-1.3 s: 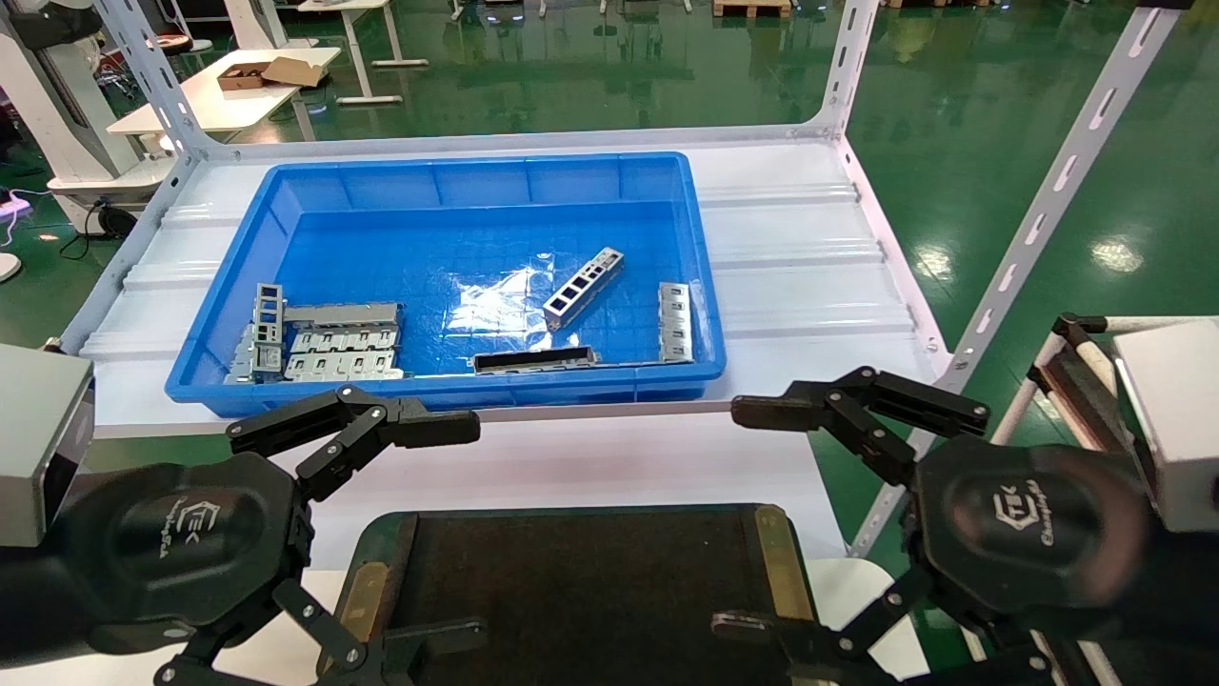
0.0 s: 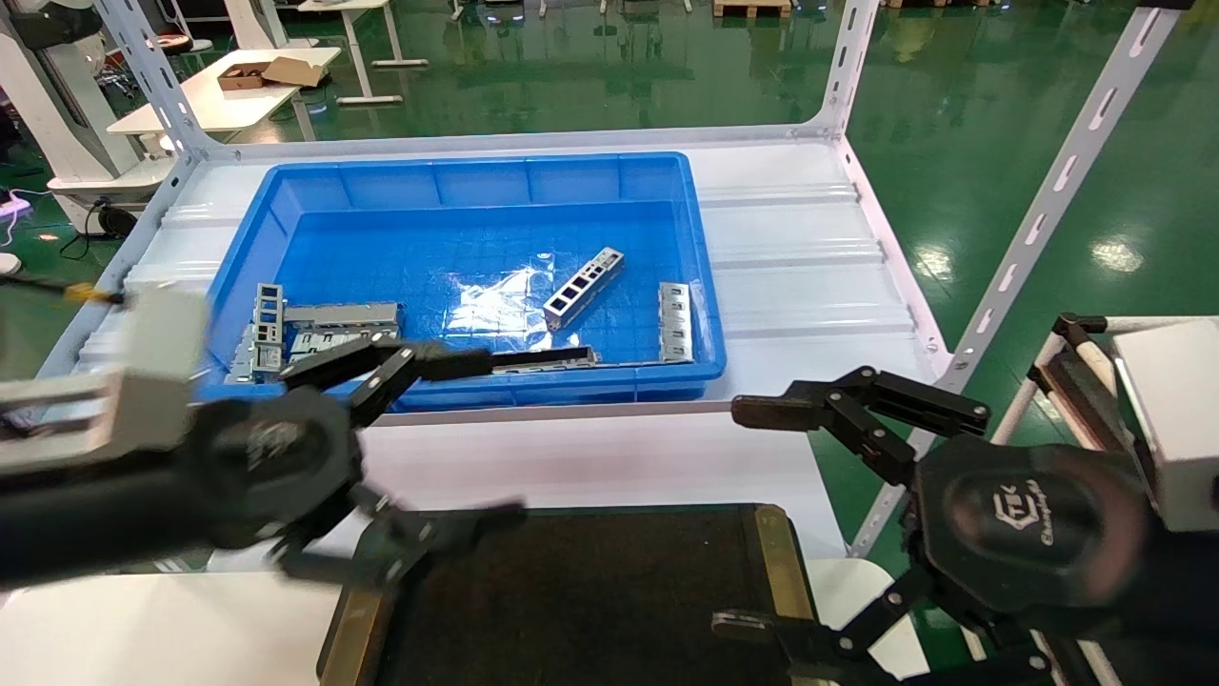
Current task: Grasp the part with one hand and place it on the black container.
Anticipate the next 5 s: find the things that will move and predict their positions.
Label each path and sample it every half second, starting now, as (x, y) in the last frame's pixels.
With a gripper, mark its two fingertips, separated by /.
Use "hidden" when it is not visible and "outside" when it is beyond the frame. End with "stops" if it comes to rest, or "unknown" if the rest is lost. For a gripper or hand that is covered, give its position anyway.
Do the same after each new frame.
perforated metal bracket: (583, 288) (583, 288) (583, 288) (583, 288) (583, 288) (583, 286) (596, 225) (618, 267) (653, 461) (611, 604) (602, 574)
robot's left gripper: (487, 481)/(465, 354) (576, 336)/(533, 264) (596, 279)/(547, 230) (584, 277)/(533, 237) (577, 290)/(539, 261) (566, 286)/(548, 274) (568, 229)/(557, 221) (570, 230)/(560, 218) (585, 448)/(578, 433) (576, 598)/(566, 586) (577, 588)/(565, 583)
robot's right gripper: (758, 609)/(765, 441) (758, 609)/(765, 441) (758, 609)/(765, 441) (755, 605)/(762, 443) (741, 581)/(749, 458) (729, 540)/(733, 488) (727, 519)/(728, 506) stops

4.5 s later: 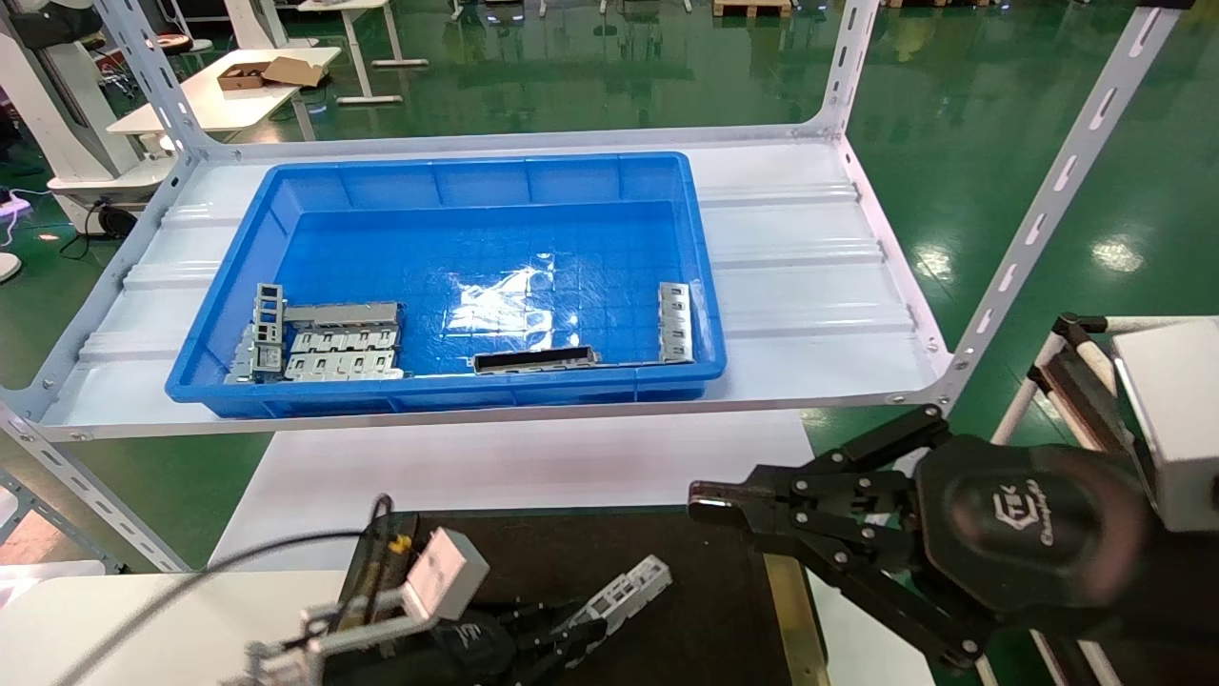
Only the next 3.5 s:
perforated metal bracket: (611, 604) (602, 574) (605, 562) (608, 551) (607, 553) (613, 558) stops
robot's left gripper: (576, 598)/(566, 586) (577, 588)/(565, 583) (590, 566)/(579, 565) (589, 562)/(578, 563) (586, 566)/(575, 569) (592, 559)/(574, 562) (574, 542)/(536, 537) (528, 577)/(476, 542)
robot's right gripper: (727, 517)/(728, 508) (727, 517)/(728, 508) (727, 517)/(728, 508) (727, 517)/(728, 508) (727, 517)/(728, 508) (727, 526)/(729, 499) (733, 560)/(740, 472) (749, 596)/(757, 448)

